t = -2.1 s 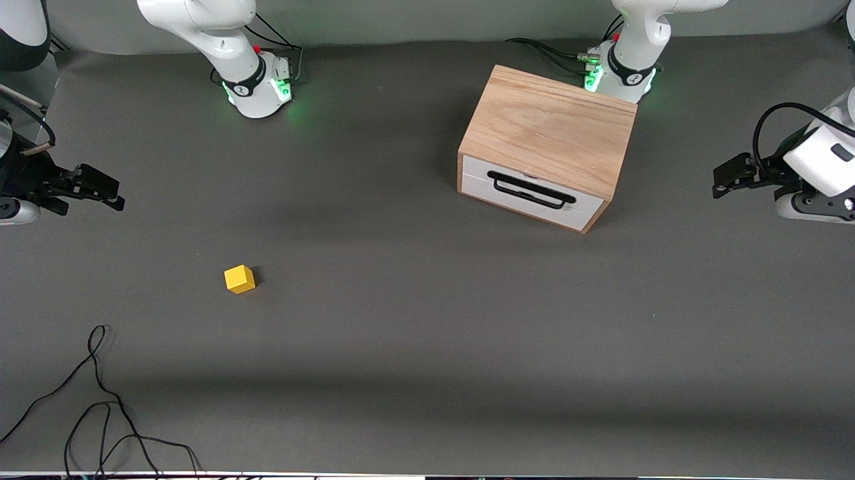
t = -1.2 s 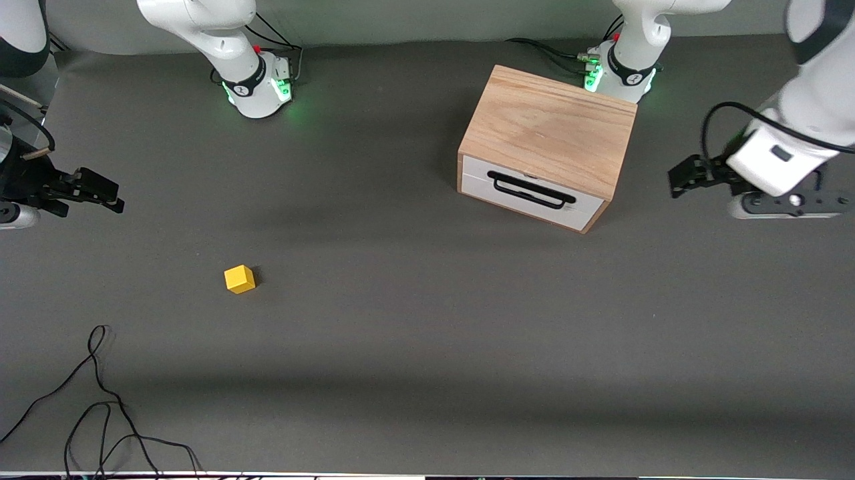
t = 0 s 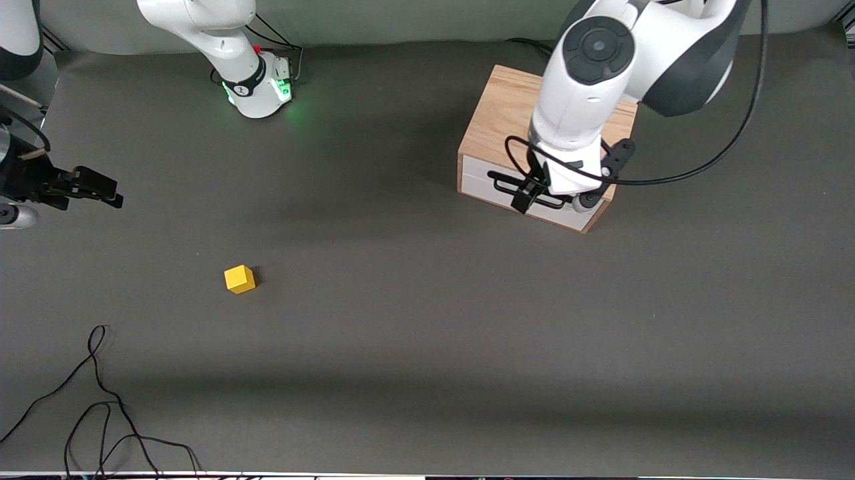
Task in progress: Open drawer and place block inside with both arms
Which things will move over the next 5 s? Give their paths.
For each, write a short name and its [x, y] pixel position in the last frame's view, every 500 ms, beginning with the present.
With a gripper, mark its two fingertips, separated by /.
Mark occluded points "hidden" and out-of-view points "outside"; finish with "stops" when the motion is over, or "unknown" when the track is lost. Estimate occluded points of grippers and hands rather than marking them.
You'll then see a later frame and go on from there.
white-fronted wooden drawer: [541, 160] [541, 160] [541, 160] [541, 160] [541, 160] [541, 160] [541, 160] [541, 160] [539, 165] [536, 174] [529, 191]
robot's left gripper: [525, 206]/[553, 170] [516, 206]/[534, 166] [517, 206]/[529, 164] [515, 212]/[527, 173] [513, 218]/[524, 180] [512, 223]/[525, 187] [513, 226]/[526, 191] [516, 230]/[530, 195] [514, 235]/[527, 200] [507, 252]/[520, 217] [501, 270]/[515, 235]
robot's right gripper: [70, 205]/[120, 203] [64, 206]/[113, 206] [66, 207]/[115, 207] [67, 207]/[117, 207] [70, 208]/[121, 206] [72, 209]/[124, 206] [71, 210]/[123, 208] [71, 220]/[124, 218] [72, 220]/[124, 217] [78, 221]/[129, 218] [88, 235]/[138, 232]

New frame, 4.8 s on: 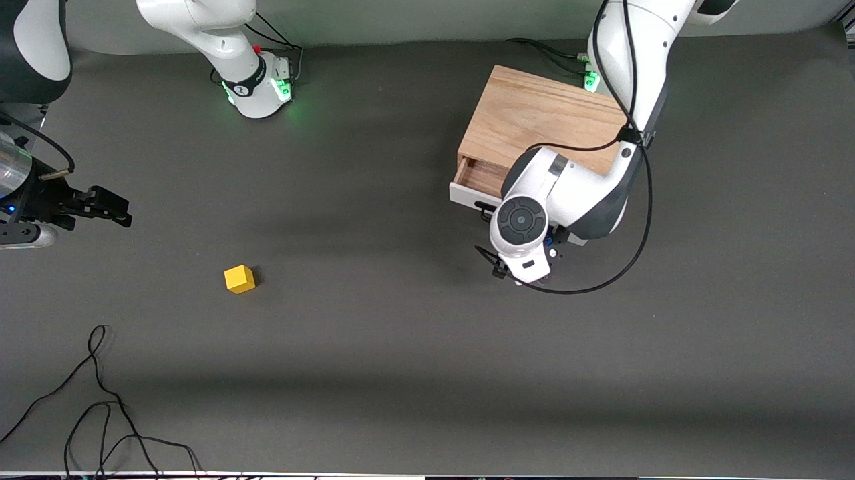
yellow block: [239, 279] [239, 279] [239, 279] [239, 279] [239, 279] [240, 278] [282, 271] [391, 249] [497, 228] [516, 223] [524, 221]
white-fronted wooden drawer: [532, 183] [527, 199] [524, 206] [520, 217] stops
robot's left gripper: [502, 264]/[516, 229] [496, 285]/[510, 250] [494, 293]/[508, 257] [487, 309]/[501, 273] [495, 323]/[511, 286] [572, 294]/[606, 260] [660, 246]/[709, 225] [719, 212]/[775, 205] [718, 194]/[776, 193] [723, 192]/[781, 193] [726, 195]/[785, 195]
robot's right gripper: [76, 225]/[128, 223] [118, 248]/[165, 245] [189, 263]/[229, 255] [207, 281]/[243, 271] [218, 281]/[252, 271] [230, 279]/[250, 274] [272, 263]/[295, 263] [427, 202]/[453, 204] [485, 222]/[507, 227] [497, 199]/[528, 208] [419, 208]/[460, 226]

